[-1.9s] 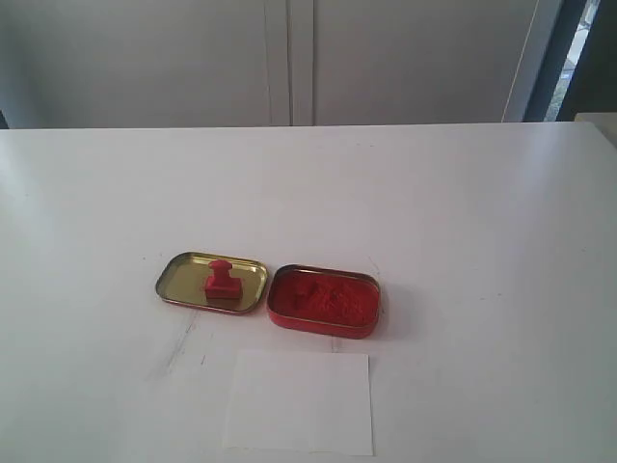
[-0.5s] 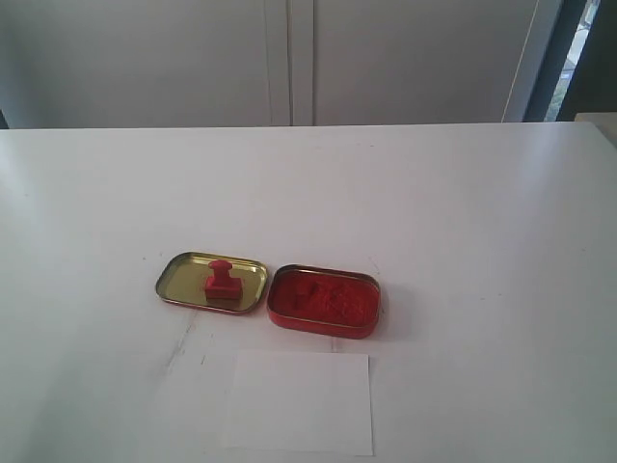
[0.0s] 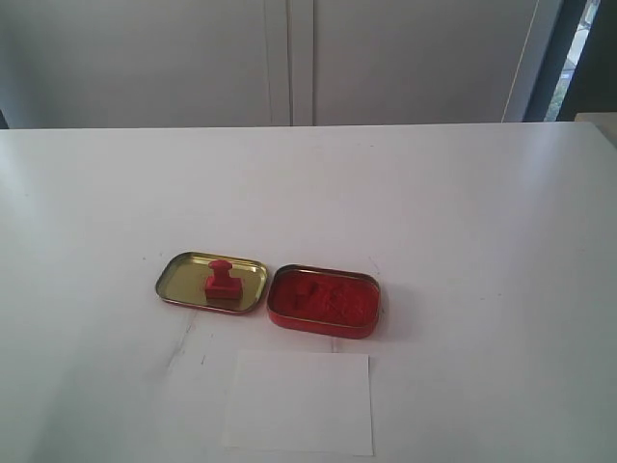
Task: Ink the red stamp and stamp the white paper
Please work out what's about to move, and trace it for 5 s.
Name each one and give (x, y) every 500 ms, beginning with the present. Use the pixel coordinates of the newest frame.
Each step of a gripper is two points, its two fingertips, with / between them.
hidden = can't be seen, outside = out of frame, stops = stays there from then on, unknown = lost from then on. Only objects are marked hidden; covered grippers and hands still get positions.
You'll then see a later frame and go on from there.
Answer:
robot's left gripper: outside outside outside outside (15, 187)/(19, 188) (91, 208)/(95, 209) (176, 213)/(179, 215) (206, 228)/(206, 230) (226, 241)/(226, 244) (233, 232)/(232, 255) (238, 235)/(235, 264)

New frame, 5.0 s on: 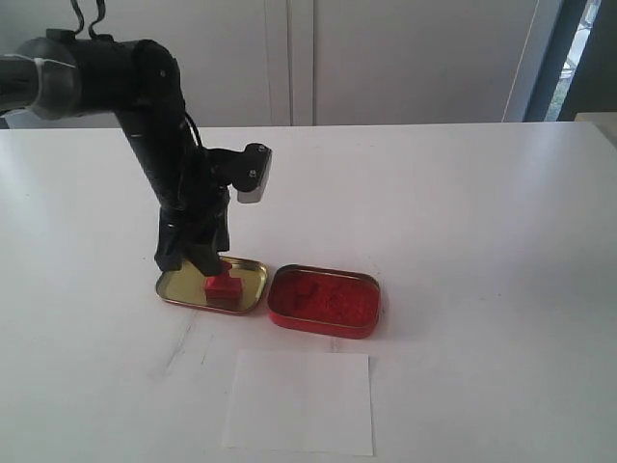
red stamp: (223, 282) (223, 282) (225, 279) (222, 267) (219, 260) (253, 265) (292, 279) (328, 263) (334, 286) (335, 292) (336, 297)
robot's left gripper: (238, 235)/(235, 264) (240, 253)/(238, 281) (243, 261)/(242, 280) (243, 250)/(242, 269) (235, 247)/(235, 266) (276, 250)/(276, 270) (316, 260)/(317, 282) (351, 248)/(353, 270) (361, 273)/(363, 295) (362, 280)/(364, 302) (363, 287)/(365, 309)

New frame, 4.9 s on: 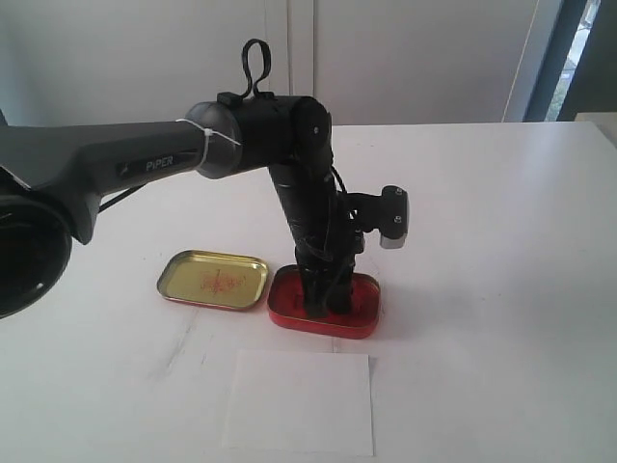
red stamp: (335, 297) (336, 297) (336, 298) (336, 298) (336, 298) (334, 297) (329, 295) (332, 288) (336, 282) (338, 276) (330, 268)
robot's left gripper: (363, 287)/(364, 308) (363, 293)/(365, 314) (360, 291)/(363, 313) (359, 295)/(362, 317) (360, 289)/(363, 310) (359, 285)/(361, 307) (354, 283)/(356, 305) (358, 274)/(360, 296) (364, 268)/(366, 290) (365, 263)/(368, 285) (358, 249)/(361, 271)

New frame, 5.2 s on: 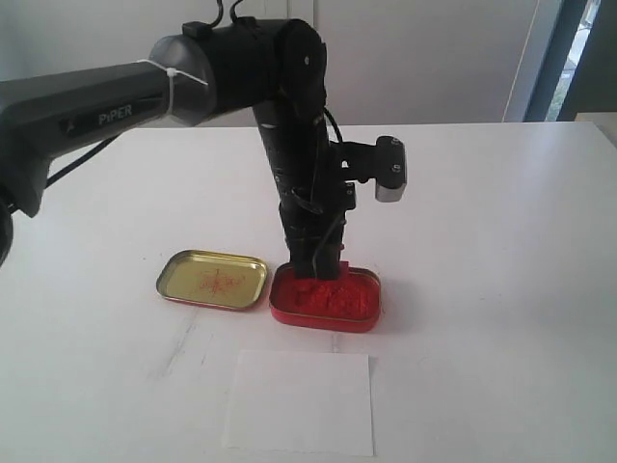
red stamp: (327, 264) (277, 306) (312, 353) (312, 382) (312, 391) (321, 391) (325, 389) (330, 388) stops
white paper sheet: (300, 402) (300, 402) (300, 402) (300, 402) (300, 402) (310, 400) (317, 398) (322, 396) stops
robot's left gripper: (352, 249)/(355, 271) (306, 284)/(308, 310) (337, 332)/(342, 362) (337, 360)/(343, 389) (334, 370)/(340, 399) (339, 372)/(347, 400) (337, 381)/(346, 409) (343, 382)/(352, 411) (342, 380)/(353, 409) (343, 379)/(353, 408) (344, 370)/(354, 399)

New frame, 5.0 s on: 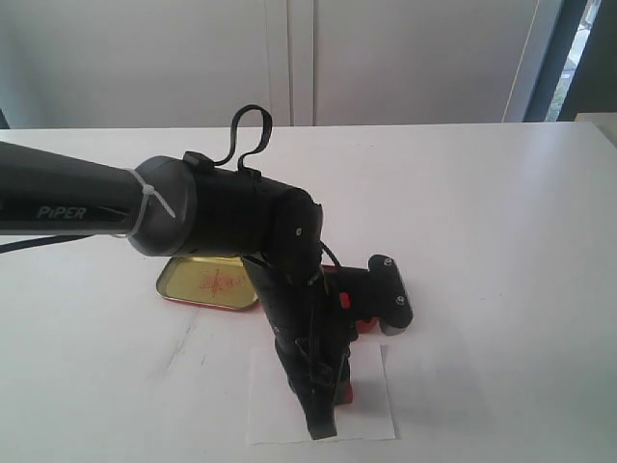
red stamp: (329, 385) (310, 378) (314, 357) (311, 344) (283, 295) (242, 291) (213, 322) (190, 350) (189, 366) (187, 371) (188, 372)
white paper sheet: (320, 394) (299, 391) stops
robot's left gripper: (344, 370)/(354, 399) (329, 361)/(335, 391) (343, 336)/(350, 365) (335, 330)/(345, 360) (302, 277)/(321, 294) (254, 276)/(275, 282) (215, 305)/(234, 300) (193, 346)/(213, 339) (188, 361)/(209, 353) (187, 369)/(209, 361) (182, 370)/(215, 355)

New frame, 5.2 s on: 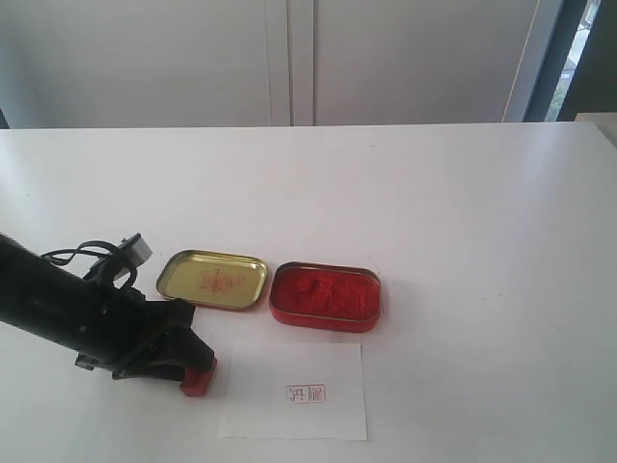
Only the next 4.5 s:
robot's left gripper: (182, 370)/(215, 354) (165, 358)/(200, 346) (152, 354)/(188, 345) (142, 332)/(180, 326) (156, 313)/(159, 313) (91, 314)/(95, 314) (46, 283)/(51, 283) (11, 284)/(15, 284) (9, 283)/(14, 283) outside

